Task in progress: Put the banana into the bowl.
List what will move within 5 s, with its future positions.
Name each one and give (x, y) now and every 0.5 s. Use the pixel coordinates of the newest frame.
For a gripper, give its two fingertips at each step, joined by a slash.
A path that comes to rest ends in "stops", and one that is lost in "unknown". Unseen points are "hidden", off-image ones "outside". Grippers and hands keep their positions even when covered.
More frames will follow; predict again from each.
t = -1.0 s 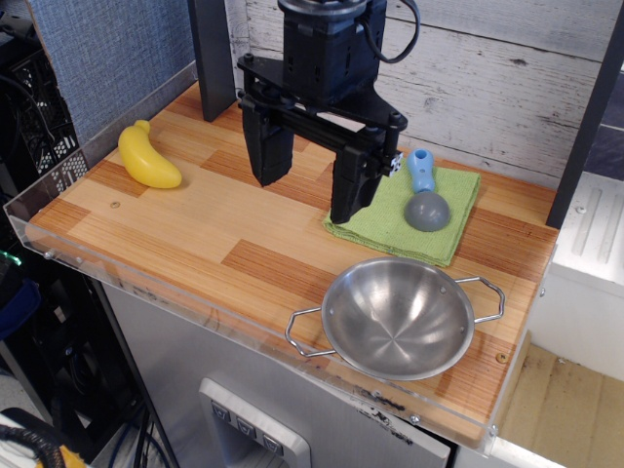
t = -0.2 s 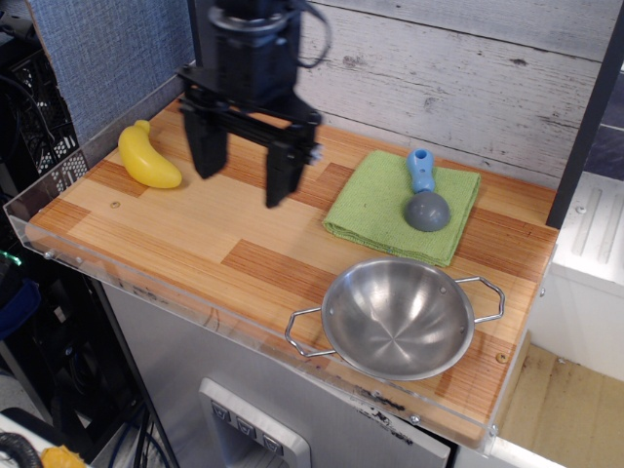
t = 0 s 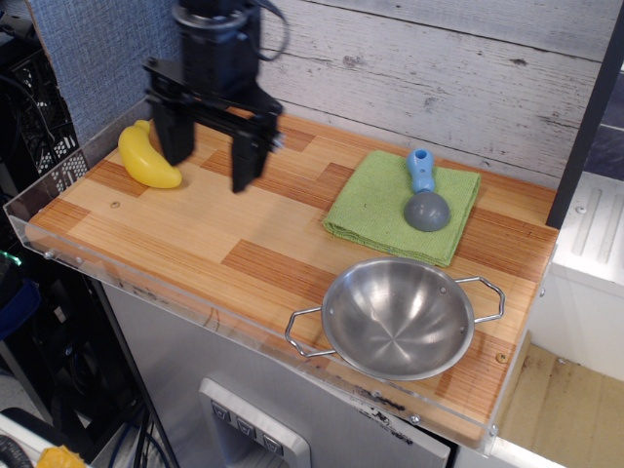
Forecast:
yellow banana: (146, 159) (146, 159) (146, 159) (146, 159) (146, 159) (152, 154) (175, 156) (255, 166) (379, 175) (476, 270) (439, 295)
black robot gripper: (175, 164)/(240, 191) (131, 157)/(191, 180) (80, 156)/(137, 172) (58, 157)/(117, 165) (80, 169)/(140, 171) (119, 180)/(175, 181) (137, 188)/(182, 191) (209, 197)/(255, 208) (321, 202)/(372, 225) (412, 298)/(471, 327) (375, 325)/(438, 354)

